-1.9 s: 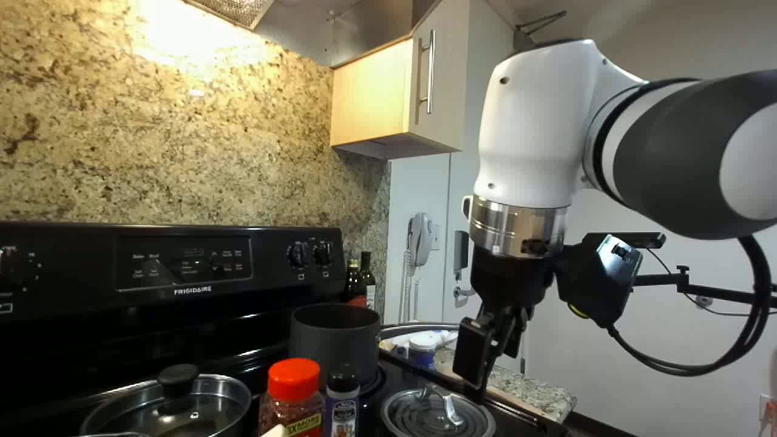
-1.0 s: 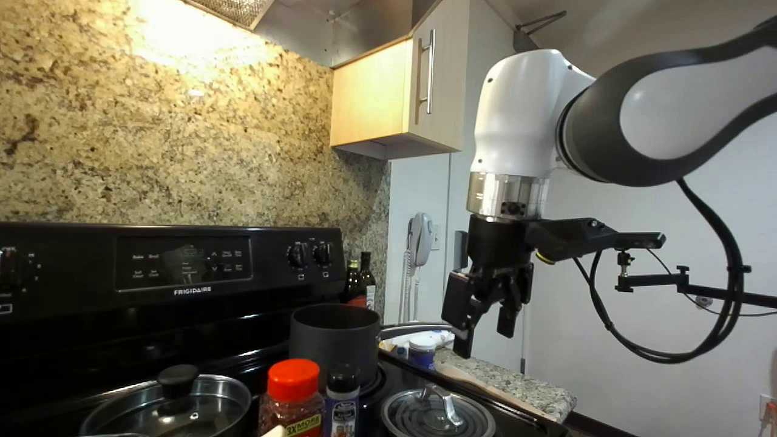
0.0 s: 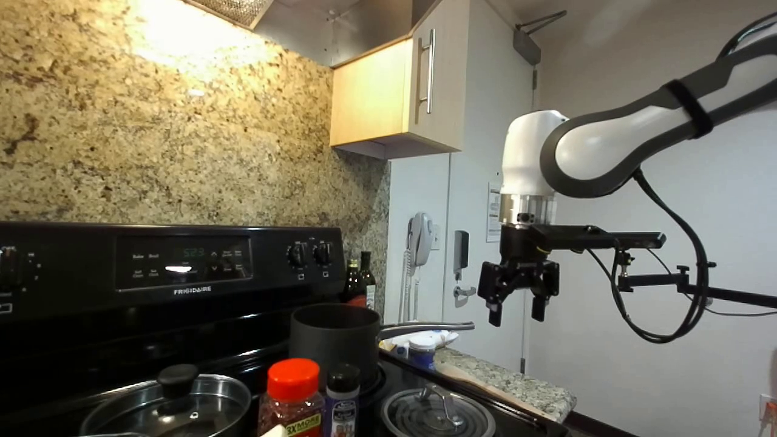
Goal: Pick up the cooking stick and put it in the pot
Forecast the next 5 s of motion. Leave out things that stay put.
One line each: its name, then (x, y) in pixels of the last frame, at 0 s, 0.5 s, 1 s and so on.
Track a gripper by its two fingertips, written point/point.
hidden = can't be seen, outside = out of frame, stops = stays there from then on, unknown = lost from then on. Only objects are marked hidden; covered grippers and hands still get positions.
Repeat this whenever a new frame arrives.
gripper: (536, 319)/(496, 324) (543, 324)/(503, 328) (542, 330)/(506, 336) (544, 352)/(514, 360) (546, 362)/(519, 369) (542, 367)/(515, 376) (526, 374)/(499, 384) (521, 371)/(493, 379) (519, 385)/(491, 392) (518, 392)/(490, 401) (506, 393)/(490, 398)

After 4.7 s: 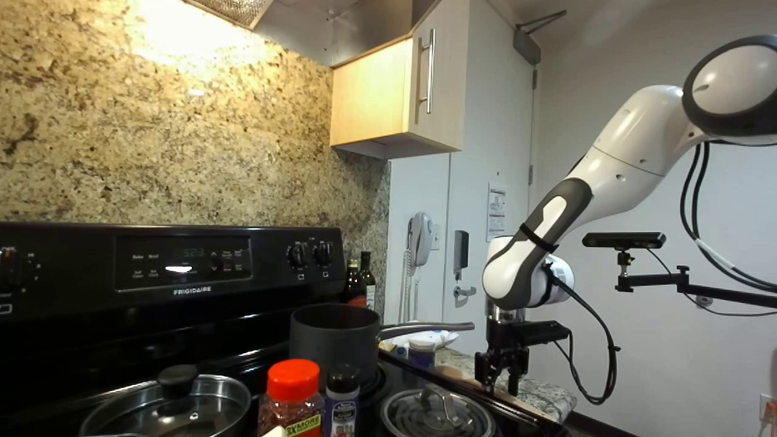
wooden cooking spoon: (489, 390) (504, 376) (519, 362) (536, 348) (559, 334) (531, 315) (490, 288) (480, 281) (463, 271) (417, 281) (400, 287)
gripper: (513, 394)/(490, 401) (502, 393)/(493, 396) (510, 386)/(503, 388) (545, 348)/(538, 348) (567, 339)/(560, 339) (537, 319)/(531, 319) (492, 286)/(489, 287) (487, 284)/(483, 285) (475, 274)/(473, 275) (426, 281)/(423, 284) (415, 286)/(412, 289)

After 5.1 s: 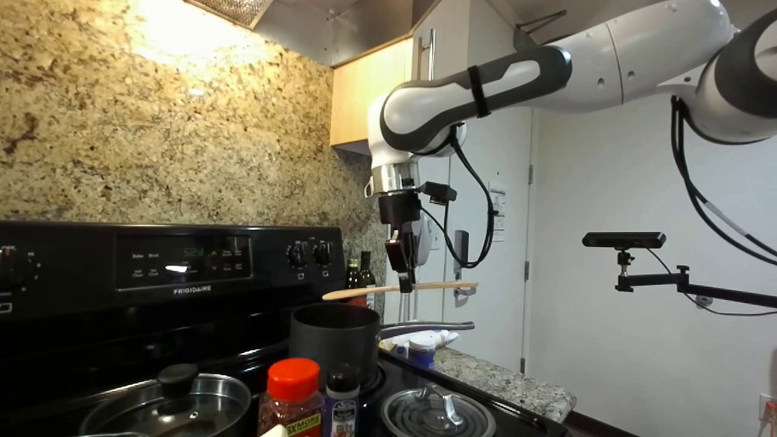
wooden cooking spoon: (398, 288) (376, 300) (377, 306) (385, 313) (372, 320) (365, 322) stops
gripper: (411, 289)/(408, 292) (385, 306)/(382, 310) (398, 297)/(395, 300) (399, 310)/(397, 314) (389, 316)/(386, 321) (372, 304)/(366, 316) (345, 278)/(331, 291) (359, 251)/(355, 262) (402, 248)/(411, 257) (446, 244)/(458, 248) (464, 245)/(462, 246)

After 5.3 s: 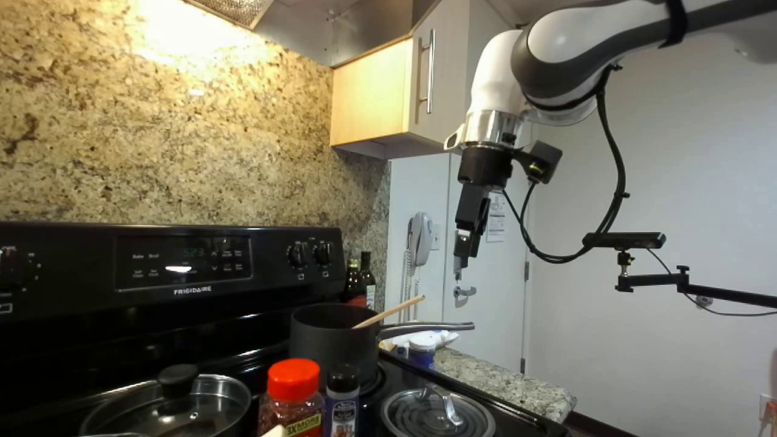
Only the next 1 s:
gripper: (470, 256)/(461, 258) (480, 272)/(462, 275) (488, 285)/(468, 290)

